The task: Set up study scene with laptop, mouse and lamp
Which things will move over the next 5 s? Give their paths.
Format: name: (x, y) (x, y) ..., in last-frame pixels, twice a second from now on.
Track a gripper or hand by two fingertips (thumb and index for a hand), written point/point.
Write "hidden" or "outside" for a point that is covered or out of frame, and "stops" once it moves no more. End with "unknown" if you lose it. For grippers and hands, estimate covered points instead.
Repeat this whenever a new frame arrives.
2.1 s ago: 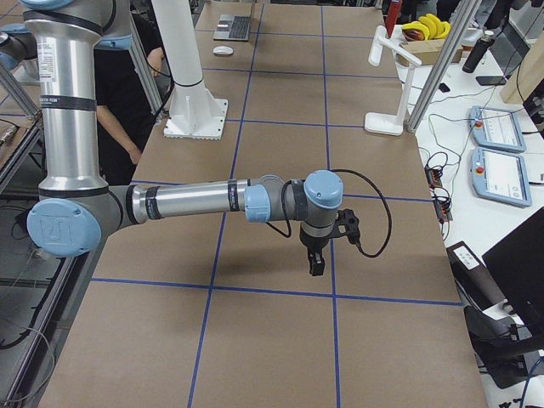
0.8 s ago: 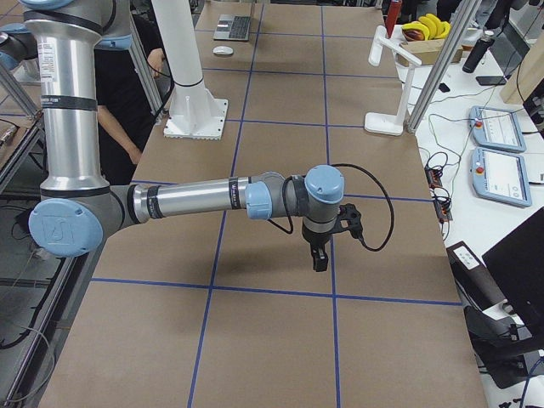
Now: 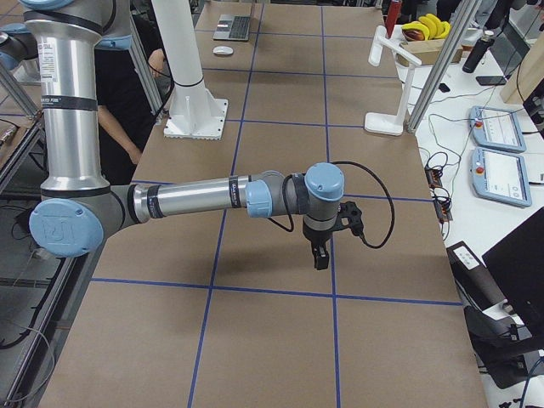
robot's left gripper: outside outside outside outside outside outside outside (261, 0)/outside (259, 3)/(246, 0) (257, 5)/(248, 3) (257, 5)/(250, 4)

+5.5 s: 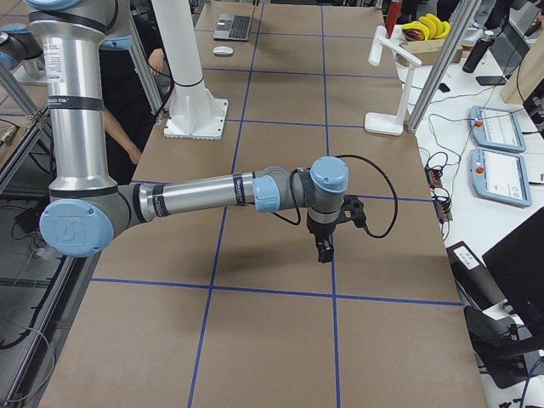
grey open laptop: (237, 25) (238, 26) (240, 27) (244, 28) (256, 27) (269, 31) (282, 36) (294, 41) (301, 48) (306, 56) (311, 64)
robot's left gripper: (255, 7)/(251, 5) (253, 6)/(252, 6) (254, 5)/(253, 5) (259, 3)/(258, 3) outside outside outside (312, 3)/(311, 3) (314, 10)/(313, 10) (320, 19)/(319, 19) (327, 25)/(326, 25)
robot's right gripper: (313, 233)/(322, 259) (313, 233)/(322, 259) (313, 233)/(321, 259) (312, 233)/(321, 259) (312, 233)/(321, 259) (313, 234)/(321, 260) (312, 237)/(321, 263) (312, 240)/(321, 266) (311, 241)/(319, 267) (308, 244)/(316, 270) (307, 245)/(315, 271)

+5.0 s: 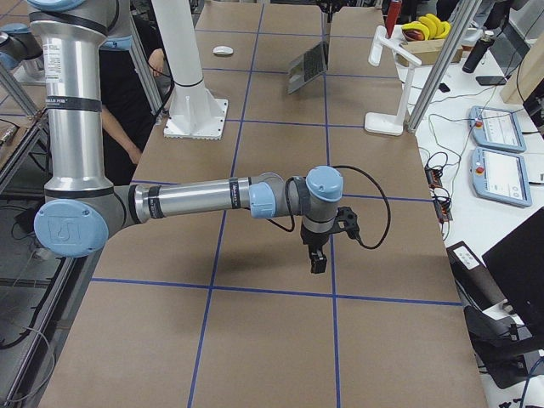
grey open laptop: (311, 63) (309, 74) (310, 78) (312, 80) (314, 82) (316, 83) (318, 85) stops
human hand on the right: (160, 67)/(156, 76) (160, 67)/(156, 76) (160, 67)/(156, 76) (160, 67)/(156, 76) (160, 67)/(156, 76) (160, 67)/(156, 76) (160, 67)/(156, 76) (162, 74)/(157, 83) (164, 83)/(159, 92) (165, 88)/(161, 97) (165, 88)/(161, 97)
robot's left gripper: (327, 24)/(326, 24) (326, 38)/(325, 38) (326, 41)/(325, 41) (331, 42)/(330, 42) (331, 50)/(330, 50) (334, 55)/(333, 55) (337, 59)/(336, 60) (337, 60)/(336, 60) (337, 62)/(336, 62) stops

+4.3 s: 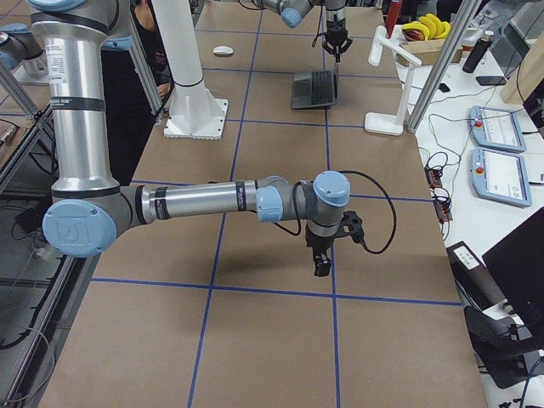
human hand on the left: outside outside outside outside outside (121, 76)/(124, 82) (134, 75)/(141, 82) (136, 74)/(142, 83) (134, 75)/(141, 84) stops
human hand on the right: (165, 88)/(161, 97) (165, 88)/(161, 97) (165, 88)/(161, 97) (165, 88)/(161, 97) (165, 88)/(161, 97) (161, 79)/(158, 90) (154, 64)/(153, 78) (152, 62)/(150, 75) stops
robot's left gripper: (336, 63)/(335, 63) (336, 64)/(334, 64) (335, 66)/(334, 66) (336, 67)/(335, 67) (337, 67)/(333, 67) (338, 64)/(331, 65) (339, 47)/(320, 53) (324, 34)/(308, 39) (314, 20)/(304, 27) (301, 10)/(296, 18) (297, 12)/(293, 20)
robot's right gripper: (310, 247)/(318, 273) (310, 247)/(318, 274) (310, 247)/(318, 273) (312, 246)/(320, 272) (313, 246)/(321, 272) (313, 245)/(321, 271) (314, 239)/(322, 264) (311, 207)/(324, 228) (290, 181)/(299, 204) (255, 178)/(259, 201) (252, 179)/(251, 201)

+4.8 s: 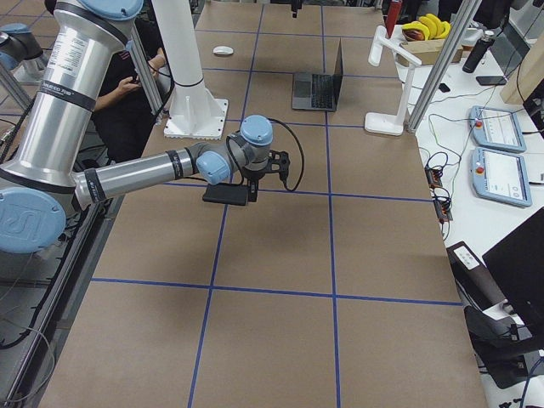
robot's right gripper: (252, 177)/(252, 199) (246, 181)/(245, 203) (239, 184)/(239, 204) (232, 187)/(232, 206) (228, 189)/(228, 206) (229, 189)/(229, 206) (231, 189)/(230, 205) (231, 193)/(231, 206) (232, 192)/(232, 202) stops

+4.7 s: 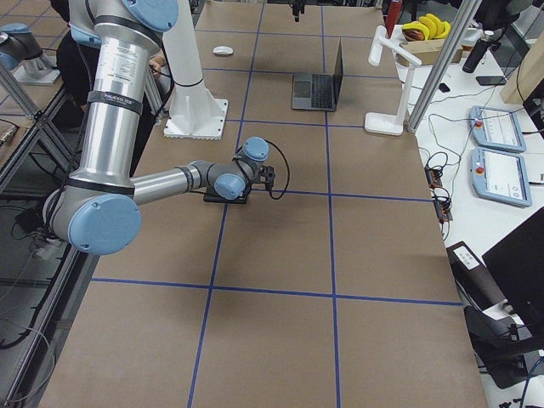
black mouse pad: (226, 193) (226, 193) (226, 193) (226, 193) (226, 193) (226, 193) (227, 192) (228, 191) (241, 187) (255, 183) (275, 163)
robot's right gripper: (237, 190)/(236, 199) (234, 191)/(234, 200) (233, 191)/(232, 201) (233, 191)/(232, 201) (232, 192)/(232, 202) (231, 193)/(230, 203) (231, 195)/(231, 200) (233, 195)/(233, 197) (239, 190)/(239, 192) (255, 177)/(255, 179) (285, 151)/(285, 153)

